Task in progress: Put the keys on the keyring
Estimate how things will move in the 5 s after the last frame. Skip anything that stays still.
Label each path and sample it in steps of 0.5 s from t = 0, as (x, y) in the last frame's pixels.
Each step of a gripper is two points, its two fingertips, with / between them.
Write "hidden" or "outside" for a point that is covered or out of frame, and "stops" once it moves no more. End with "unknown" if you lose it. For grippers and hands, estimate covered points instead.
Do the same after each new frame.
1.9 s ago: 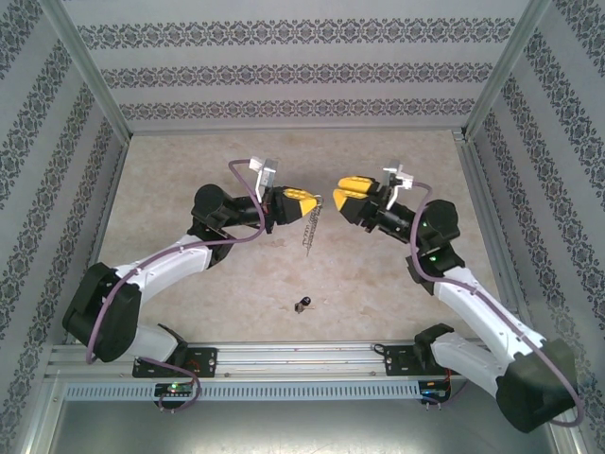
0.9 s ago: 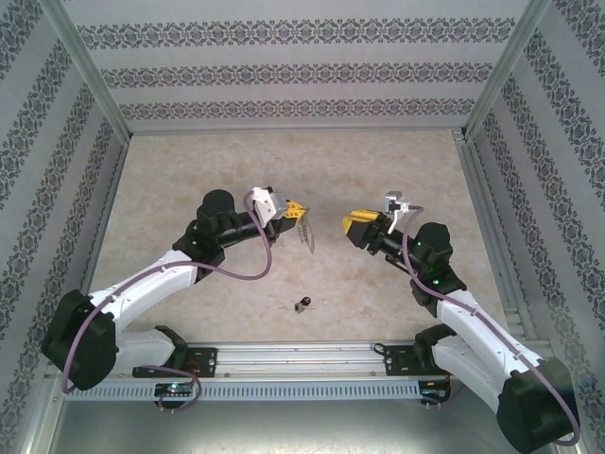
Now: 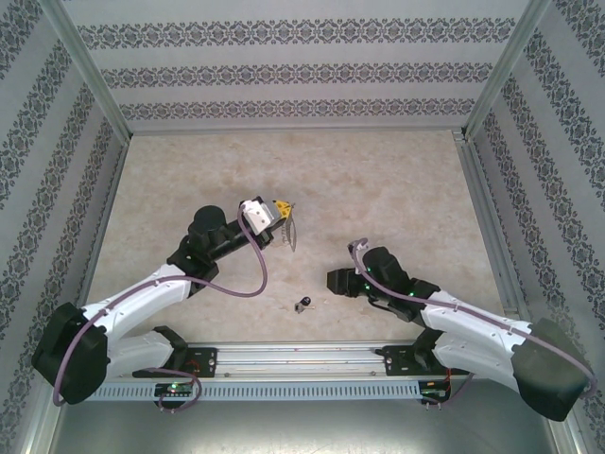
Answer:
metal plate with keyrings: (289, 228) (291, 233) (292, 235) (293, 237) (292, 238) (288, 232) (282, 225) stops
robot's left gripper: (289, 207)/(290, 208) (288, 213)/(288, 213) (294, 223)/(294, 224) (294, 224)/(295, 225) (289, 217)/(289, 218) (281, 211)/(281, 212) (271, 203)/(272, 204) stops
robot's right gripper: (327, 277)/(339, 276) (338, 260)/(351, 260) (352, 251)/(365, 253) (349, 255)/(362, 257) (323, 285)/(333, 284) (311, 301)/(321, 299) (296, 307)/(305, 304) (298, 308)/(305, 305) stops

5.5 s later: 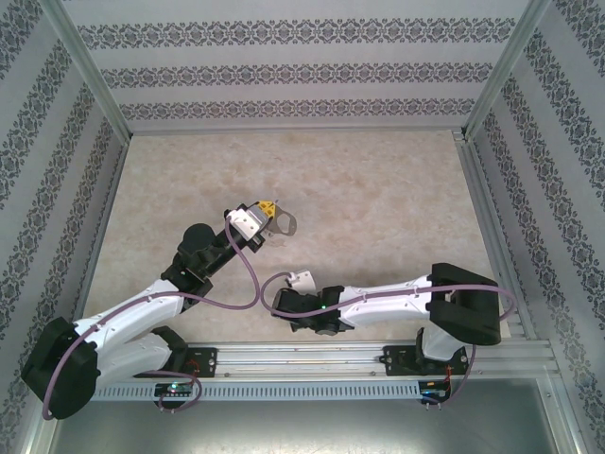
metal plate with keyrings: (281, 220) (285, 227) (293, 235) (307, 243) (313, 248) stops
black-headed key: hidden hidden (336, 241) (326, 235) (318, 234) stops
robot's left gripper: (273, 205)/(273, 205) (277, 208)/(278, 209) (293, 216)/(294, 217) (302, 224)/(302, 224) (307, 230)/(307, 231) (309, 229)/(310, 230) stops
robot's right gripper: (301, 308)/(302, 308) (322, 271)/(322, 271) (343, 229)/(343, 229) (329, 223)/(329, 223) (320, 225)/(320, 225) (317, 224)/(317, 224) (323, 223)/(323, 223) (323, 225)/(324, 225) (318, 228)/(318, 227) stops

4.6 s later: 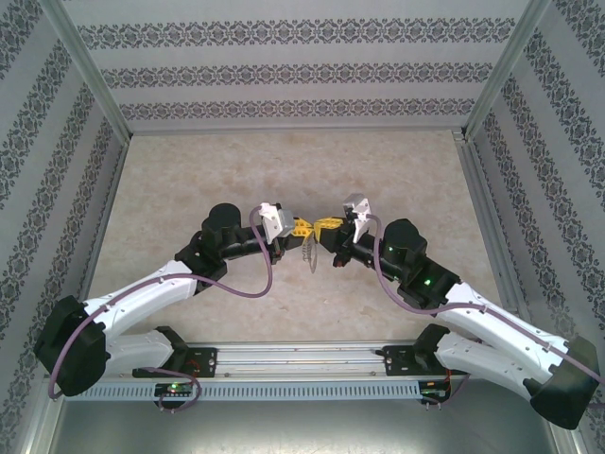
robot's right gripper: (315, 225)/(315, 225) (316, 225)/(316, 225) (324, 225)/(324, 225) (321, 227)/(322, 227) (320, 229)/(323, 227) (335, 225)/(345, 218) (334, 222)/(344, 216) (333, 223)/(342, 217) (324, 230)/(331, 225) (321, 233)/(326, 228) (319, 234)/(323, 230)

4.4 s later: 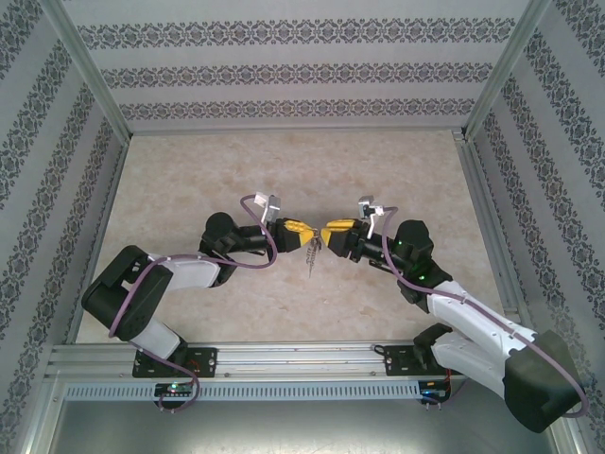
robot's left gripper: (312, 232)/(312, 233) (314, 230)/(314, 231) (314, 231)/(314, 231) (315, 230)/(315, 231) (314, 229)/(314, 230) (302, 215)/(303, 225) (300, 222)/(304, 234) (302, 229)/(304, 240) (306, 225)/(308, 235) (308, 227)/(309, 236) (311, 231)/(311, 237)
robot's right gripper: (322, 231)/(327, 226) (319, 234)/(323, 231) (320, 232)/(321, 230) (319, 231)/(320, 230) (319, 230)/(319, 229) (321, 232)/(321, 232) (317, 229)/(317, 229) stops

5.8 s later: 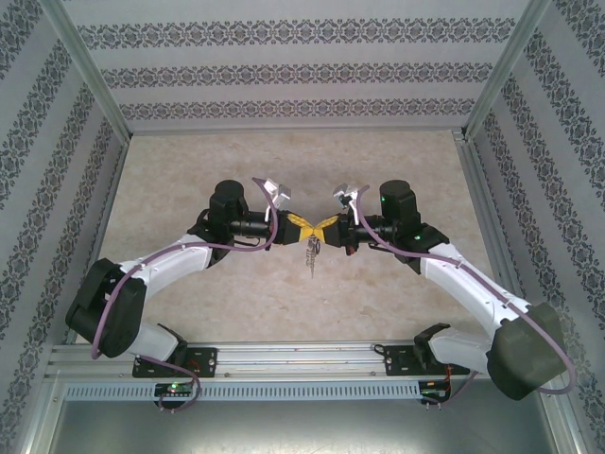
metal plate with keyrings: (312, 253) (312, 251) (312, 249) (312, 248) (311, 248) (309, 250) (299, 253) (299, 253) (303, 246) (310, 243) (316, 241)
robot's right gripper: (314, 232)/(314, 232) (326, 224)/(329, 217) (330, 235)/(337, 228) (316, 244)/(325, 236) (314, 241)/(320, 235) (315, 242)/(315, 242) (307, 245)/(308, 245) (309, 251)/(312, 247) (331, 236)/(338, 230) (317, 228)/(324, 223) (315, 226)/(320, 221)

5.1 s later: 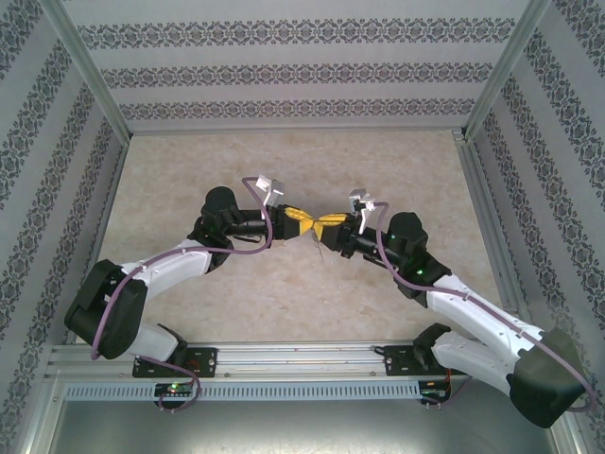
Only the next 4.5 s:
metal plate with keyrings: (318, 240) (312, 240) (316, 240) (308, 241) (304, 240) (307, 238) (309, 242) (306, 238) (309, 243) (311, 246)
robot's left gripper: (312, 222)/(312, 222) (312, 221)/(312, 222) (310, 218)/(311, 224) (306, 211)/(309, 223) (301, 212)/(303, 223) (305, 214)/(307, 223) (307, 213)/(308, 222) stops

